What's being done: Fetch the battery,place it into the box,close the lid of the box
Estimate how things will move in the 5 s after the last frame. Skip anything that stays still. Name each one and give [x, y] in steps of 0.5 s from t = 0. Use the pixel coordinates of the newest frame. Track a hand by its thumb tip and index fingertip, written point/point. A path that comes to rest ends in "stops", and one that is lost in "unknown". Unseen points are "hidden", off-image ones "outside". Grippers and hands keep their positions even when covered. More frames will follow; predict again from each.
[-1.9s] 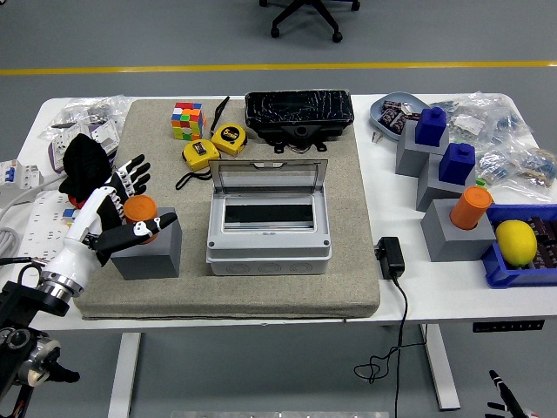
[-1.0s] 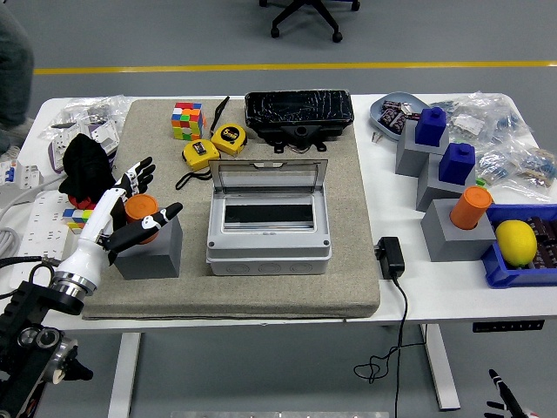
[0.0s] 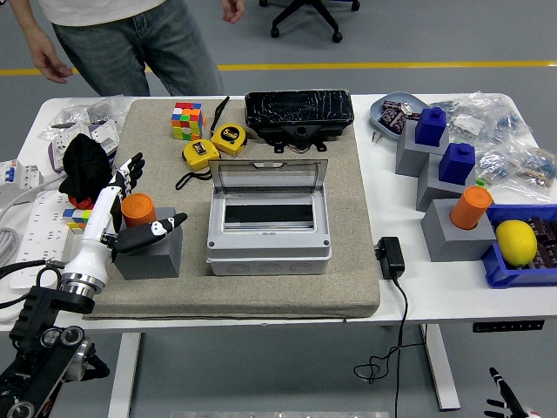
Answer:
orange cylindrical battery: [140, 218] [138, 218] [137, 218] [138, 218] [138, 220] [136, 220] [137, 216] [160, 201] [236, 223] [288, 225] [284, 204]
left robot hand: [185, 216]/[141, 155] [183, 213]/[140, 157] [183, 211]/[149, 169] [185, 211]/[160, 193] [186, 213]/[159, 205] [184, 211]/[155, 206] [186, 206]/[157, 200] [214, 202]/[184, 184] [285, 240]/[262, 207] [333, 249]/[314, 209] [333, 224]/[309, 186]
human hand on the left: [71, 72]/[66, 82] outside outside [207, 39]/[202, 45] [204, 45]/[197, 51] [200, 39]/[196, 50] outside outside outside outside outside
human hand on the right: [226, 17]/[233, 22] [246, 103]/[246, 115] [258, 156]/[252, 176] stops

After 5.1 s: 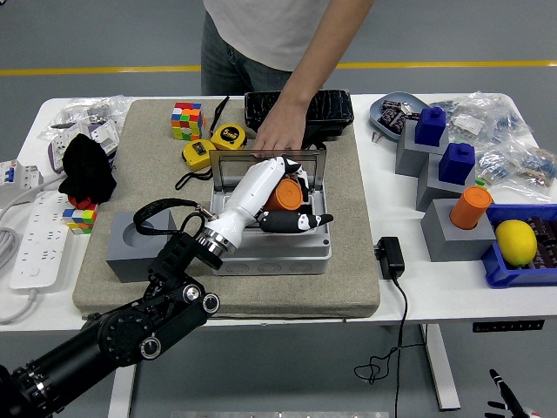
orange cylindrical battery: [281, 199] [275, 201] [266, 198] [266, 202] [266, 211] hidden hidden hidden hidden hidden hidden
transparent hinged box lid: [268, 171] [268, 171] [268, 168] [268, 166] [268, 166] [268, 171] [268, 171] [268, 171] [268, 180] [266, 212] [266, 212]
left robot hand: [332, 218]/[305, 181] [335, 209]/[304, 179] [326, 205]/[294, 177] [326, 202]/[298, 174] [333, 198]/[314, 163] [353, 191]/[340, 140] [332, 171]/[311, 122] [315, 177]/[282, 135] [319, 185]/[278, 163] [321, 207]/[278, 185] [317, 156]/[271, 146]
human hand on the right: [257, 159]/[252, 178] [257, 159]/[252, 178] [257, 158]/[252, 176] [256, 156]/[251, 175] [255, 156]/[251, 175] [256, 157]/[251, 176] [256, 157]/[251, 176] [256, 157]/[251, 176] [255, 154]/[250, 174] [251, 153]/[246, 174] [239, 138]/[244, 155]

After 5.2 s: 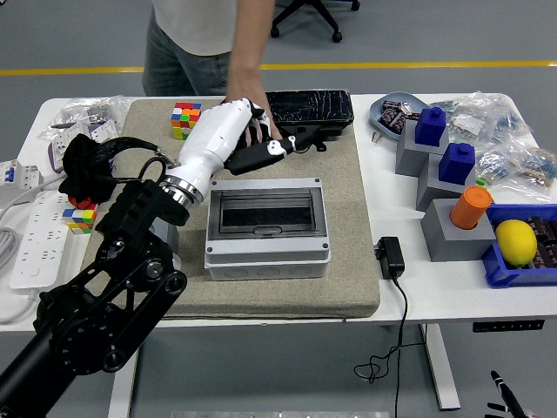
left robot hand: [315, 135]/[268, 131] [143, 83]/[159, 70] [41, 90]/[63, 80] [29, 101]/[49, 95] [33, 98]/[62, 94] [39, 97]/[69, 94] [53, 102]/[84, 104] [71, 111]/[94, 114] [48, 115]/[71, 120] [77, 126]/[81, 142] [94, 137]/[75, 155]
right robot hand: [493, 373]/[488, 405] [495, 371]/[490, 404] [500, 374]/[497, 407] [499, 379]/[498, 411] [494, 375]/[493, 408] [494, 374]/[492, 407] [496, 374]/[496, 407] [493, 375]/[492, 408] stops

